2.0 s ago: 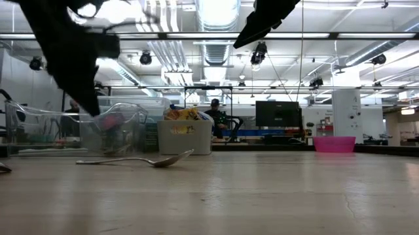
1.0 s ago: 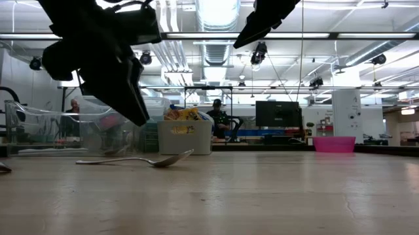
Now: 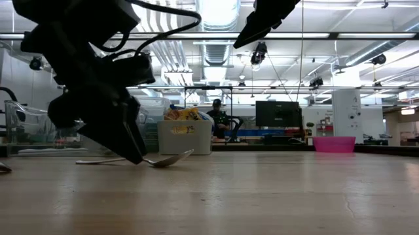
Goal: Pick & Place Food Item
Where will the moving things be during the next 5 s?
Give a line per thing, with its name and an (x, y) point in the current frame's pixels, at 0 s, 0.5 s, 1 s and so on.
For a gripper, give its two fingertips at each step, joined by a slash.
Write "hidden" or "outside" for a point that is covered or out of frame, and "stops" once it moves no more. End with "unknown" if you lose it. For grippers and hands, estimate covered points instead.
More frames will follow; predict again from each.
silver metal spoon: (135, 159) (135, 159) (130, 159) (126, 159) (126, 136) (113, 91) (86, 74) (80, 78) (85, 106) (93, 106) (88, 131)
robot's left gripper: (146, 154)/(139, 161) (139, 164)/(134, 167) (136, 166)/(135, 167) (135, 167)/(134, 167) (142, 140)/(142, 140) (133, 86)/(132, 86) (87, 71)/(87, 71) (88, 79)/(88, 79) (93, 109)/(94, 109) (101, 112)/(101, 112) (97, 135)/(97, 135)

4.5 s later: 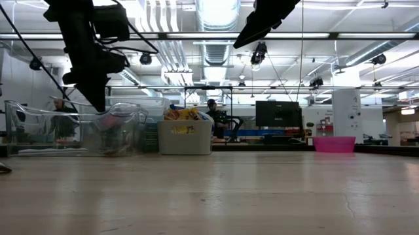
silver metal spoon: (93, 106) (88, 131) (88, 145) (88, 151) stops
robot's left gripper: (101, 112)/(101, 112) (97, 135)/(97, 135) (96, 139)/(101, 138) (98, 131)/(105, 130) (93, 101)/(103, 99) (73, 93)/(85, 90) (59, 89)/(74, 84) (57, 68)/(76, 61) (71, 63)/(90, 55) (76, 64)/(94, 56) (75, 65)/(94, 57)

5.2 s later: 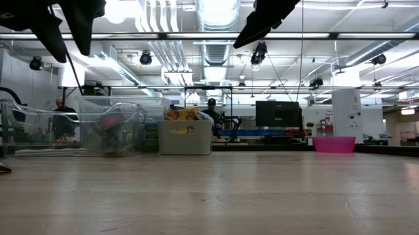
metal table knife: (3, 168) (3, 168) (3, 168) (3, 168) (3, 168) (3, 168) (3, 167) (4, 166) (5, 165) (3, 165) (43, 130)
robot's left gripper: (66, 63)/(87, 56) (41, 72)/(68, 63) outside/(12, 80) outside outside outside outside outside outside outside outside

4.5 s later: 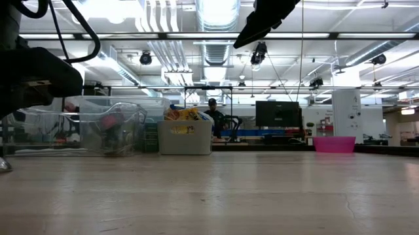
metal table knife: (3, 165) (43, 130) (83, 95) (112, 66) (124, 47) (110, 76) (88, 114) (86, 124) (77, 151) stops
robot's left gripper: outside outside (77, 98)/(77, 98) (127, 43)/(127, 43) (126, 24)/(126, 24) (115, 59)/(115, 59) (83, 109)/(83, 109) (82, 112)/(85, 111) (76, 113)/(90, 109) (85, 101)/(98, 97) (92, 70)/(105, 63)

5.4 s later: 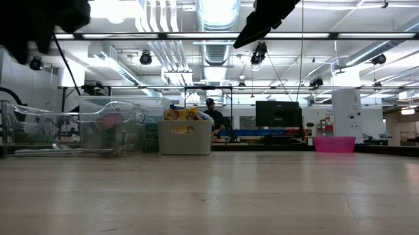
robot's left gripper: (31, 66)/(49, 55) outside outside outside outside outside outside outside outside outside outside

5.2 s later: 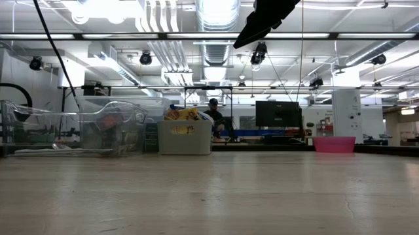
green-handled spoon: hidden (19, 58) (68, 19) (97, 27) (73, 39) (76, 53) (83, 87) (85, 115) (84, 143) (84, 150) (84, 150)
robot's left gripper: outside outside (112, 13)/(112, 12) (135, 8)/(135, 7) (101, 35)/(100, 34) (95, 46)/(95, 46) (105, 87)/(105, 87) (101, 116)/(101, 116) (101, 117)/(102, 117) (100, 117)/(102, 117) (93, 95)/(101, 92)

